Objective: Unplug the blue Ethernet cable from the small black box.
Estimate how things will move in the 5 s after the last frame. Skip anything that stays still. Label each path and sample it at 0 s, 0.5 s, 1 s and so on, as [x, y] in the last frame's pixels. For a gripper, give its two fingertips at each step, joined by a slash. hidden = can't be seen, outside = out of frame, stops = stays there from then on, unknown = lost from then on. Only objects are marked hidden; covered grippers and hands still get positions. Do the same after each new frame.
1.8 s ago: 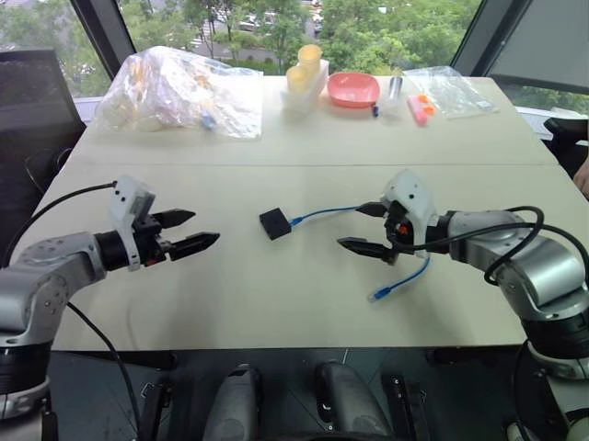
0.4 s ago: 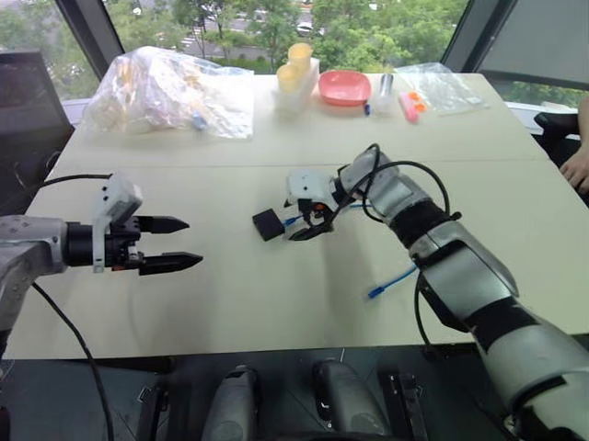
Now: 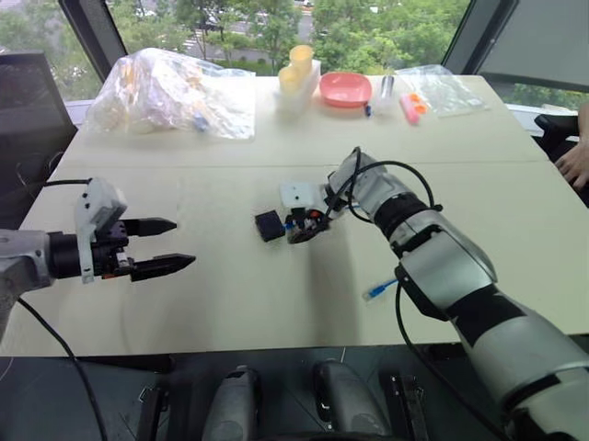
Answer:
small black box: [270, 225] [271, 181] [265, 144] [273, 144] [263, 143] [266, 145] [269, 146] [269, 145] [257, 140] [245, 134] [240, 157]
blue Ethernet cable: [376, 239] [373, 224] [361, 198] [365, 198] [358, 196] [359, 196] [361, 196] [361, 196] [355, 195] [349, 193] [346, 208]
left gripper: [196, 257]/[178, 224] [195, 202]/[172, 176] [252, 141]/[246, 131] [265, 139]/[260, 137] [281, 144]/[274, 144] [279, 137]/[276, 140] [279, 139]/[277, 142] [279, 139]/[277, 141] [263, 132]/[261, 135] [253, 125]/[251, 130] [247, 150]/[245, 153]
right gripper: [288, 240]/[285, 219] [288, 185]/[287, 179] [284, 152]/[284, 146] [291, 153]/[291, 147] [283, 151]/[283, 146] [285, 153]/[285, 147] [287, 154]/[287, 149] [289, 159]/[289, 146] [313, 135]/[338, 112] [286, 173]/[306, 166] [266, 166]/[288, 161]

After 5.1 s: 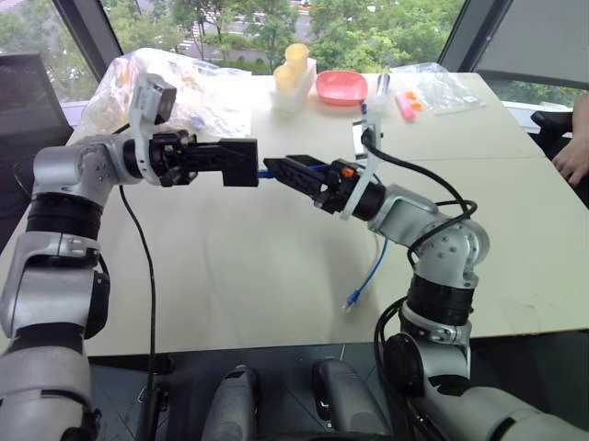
small black box: [239, 163] [239, 154] [241, 152] [239, 150] [235, 143] [231, 135] [235, 135] [242, 138] [242, 139] [235, 137] [229, 135]
blue Ethernet cable: [345, 212] [343, 211] [345, 212] [347, 212] [340, 209] [332, 205] [333, 206] [336, 207] [341, 208] [359, 215] [378, 223]
left gripper: [246, 156]/[244, 159] [245, 148]/[243, 150] [247, 146]/[245, 149] [246, 144]/[244, 147] [242, 135]/[240, 139] [237, 127]/[235, 131] [242, 127]/[240, 131] [248, 131]/[246, 135] [248, 133]/[246, 136] [242, 130]/[240, 134] [236, 127]/[234, 131]
right gripper: [263, 161]/[286, 156] [260, 169]/[284, 162] [260, 167]/[276, 162] [267, 165]/[274, 162] [283, 169]/[294, 165] [298, 173]/[313, 169] [285, 165]/[304, 161] [263, 153]/[281, 151] [269, 153]/[275, 150] [298, 159]/[303, 157] [327, 165]/[330, 163]

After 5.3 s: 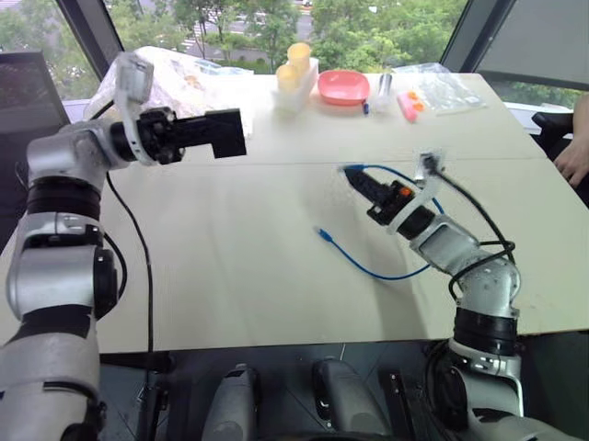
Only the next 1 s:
small black box: [225, 133] [260, 163] [269, 191]
blue Ethernet cable: [388, 227] [382, 238] [379, 239]
left gripper: [232, 126]/[230, 130] [267, 158]/[265, 161] [278, 188]/[274, 183]
right gripper: [344, 169]/[347, 167] [338, 212]/[362, 210] [338, 221]/[367, 215]

